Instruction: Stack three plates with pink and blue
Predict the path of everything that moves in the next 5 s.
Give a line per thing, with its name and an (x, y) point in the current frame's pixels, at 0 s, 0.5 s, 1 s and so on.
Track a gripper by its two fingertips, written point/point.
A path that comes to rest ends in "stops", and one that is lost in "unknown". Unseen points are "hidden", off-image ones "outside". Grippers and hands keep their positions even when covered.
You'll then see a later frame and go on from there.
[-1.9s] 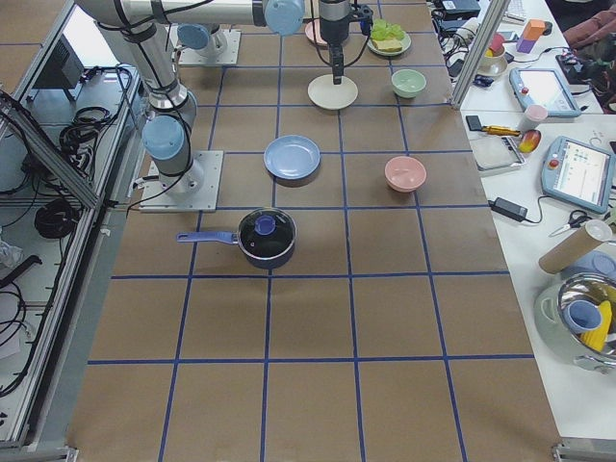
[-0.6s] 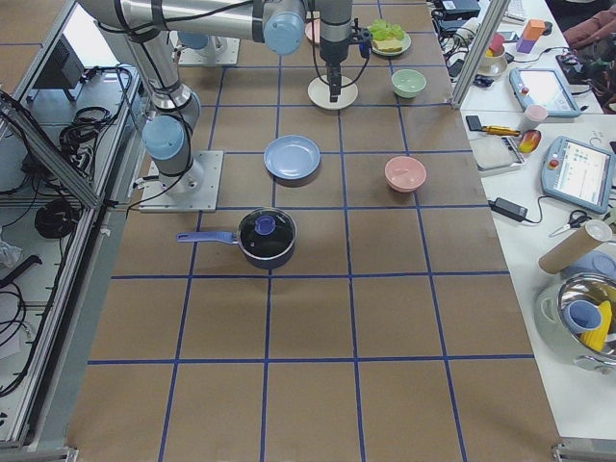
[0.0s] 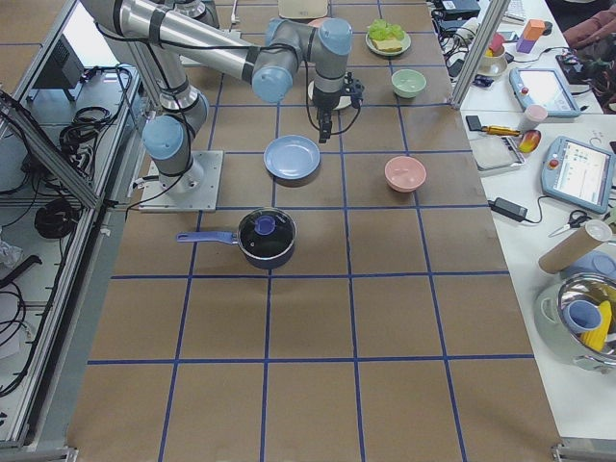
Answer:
blue plate: (293, 157) (293, 157) (293, 157) (293, 157) (293, 157) (294, 157) (298, 155) (302, 154) (304, 153) stops
pink plate: (327, 32) (327, 32) (327, 32) (327, 32) (327, 32) (328, 32) (332, 33) (336, 33) (335, 47) (332, 65) (329, 82)
robot's left gripper: outside outside (327, 17)/(330, 30) (327, 29)/(329, 43) (326, 31)/(328, 44) (326, 36)/(327, 44) (327, 41)/(327, 41) (333, 41)/(333, 41) (339, 50)/(339, 51) (332, 77)/(332, 77) (329, 94)/(330, 95)
robot's right gripper: (316, 133)/(318, 155) (304, 154)/(305, 176) (295, 159)/(296, 180) (294, 166)/(293, 187) (296, 166)/(295, 185) (296, 175)/(296, 178) (298, 175)/(298, 176) (302, 172)/(302, 173) stops

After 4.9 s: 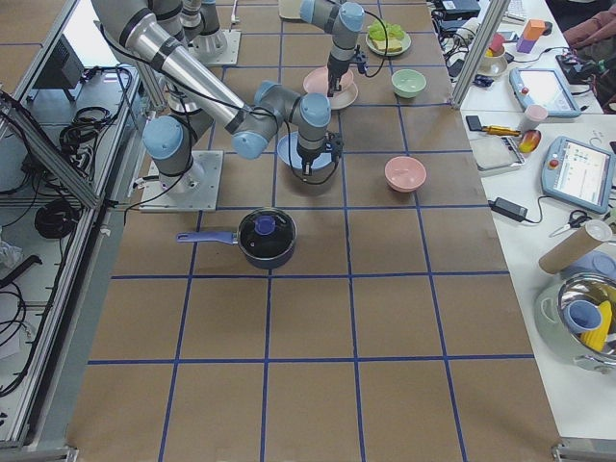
blue plate: (305, 151) (307, 149) (313, 141) (324, 117) (333, 96) (333, 93) stops
robot's left gripper: (330, 92)/(330, 92) (333, 85)/(335, 93) (344, 32)/(348, 47) outside/(344, 9) outside outside outside outside stops
robot's right gripper: (306, 169)/(306, 171) (306, 169)/(306, 170) (311, 165)/(311, 166) (320, 135)/(320, 136) (326, 102)/(325, 103) (328, 98)/(328, 98) (327, 97)/(327, 98) (334, 93)/(331, 102) (350, 85)/(348, 104) (329, 67)/(332, 87) (326, 65)/(329, 85)

